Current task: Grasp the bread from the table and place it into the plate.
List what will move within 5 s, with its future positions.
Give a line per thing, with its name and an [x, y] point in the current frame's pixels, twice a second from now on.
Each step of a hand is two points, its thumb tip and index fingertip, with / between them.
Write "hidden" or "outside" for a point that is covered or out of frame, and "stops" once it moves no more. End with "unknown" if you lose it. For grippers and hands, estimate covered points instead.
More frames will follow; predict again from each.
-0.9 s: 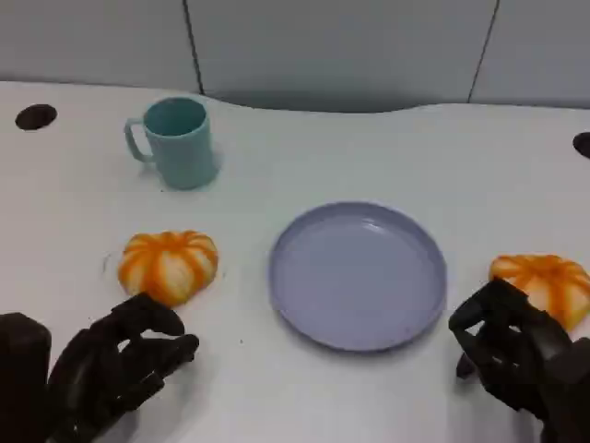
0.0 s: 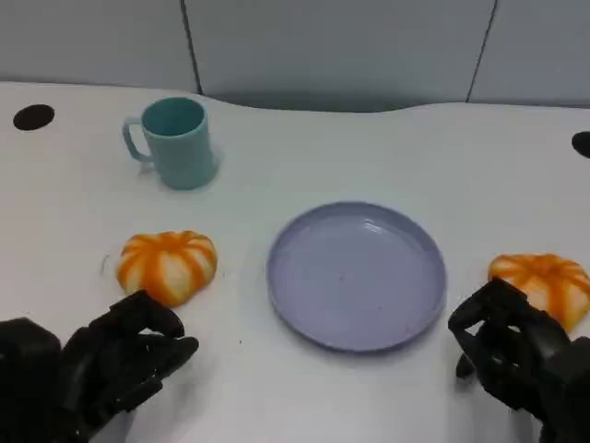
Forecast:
orange striped bread: [168, 268] [168, 268] [168, 268] [166, 268] [172, 263] [180, 255] [209, 199] [250, 187] [291, 225] [332, 263] [332, 264]
left robot hand: [195, 343]/[181, 332] [185, 302]/[206, 248] [166, 286]/[178, 192] [178, 309]/[186, 226] [188, 301]/[190, 229] [198, 284]/[192, 224] [226, 235]/[213, 175] [264, 225]/[255, 164] [301, 256]/[305, 198] [337, 286]/[354, 233] [285, 294]/[299, 245]
right robot hand: [456, 332]/[451, 323] [447, 330]/[442, 321] [442, 330]/[437, 321] [445, 333]/[439, 323] [445, 335]/[440, 326] [445, 338]/[440, 328] [442, 336]/[436, 327] [436, 336]/[430, 326] [430, 337]/[424, 328] stops

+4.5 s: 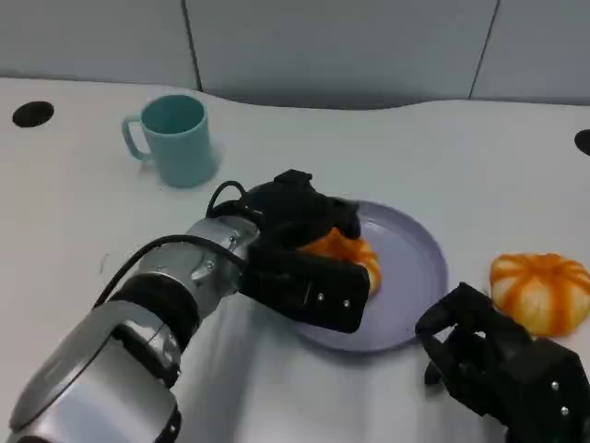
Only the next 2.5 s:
left robot hand: [337, 286]/[354, 233] [285, 294]/[299, 245] [233, 302]/[243, 257] [181, 310]/[188, 269] [186, 330]/[185, 298] [192, 349]/[183, 327]
right robot hand: [423, 338]/[418, 329] [425, 337]/[419, 328] [427, 337]/[421, 328] [429, 337]/[423, 328] [441, 336]/[436, 326] [454, 335]/[449, 325]

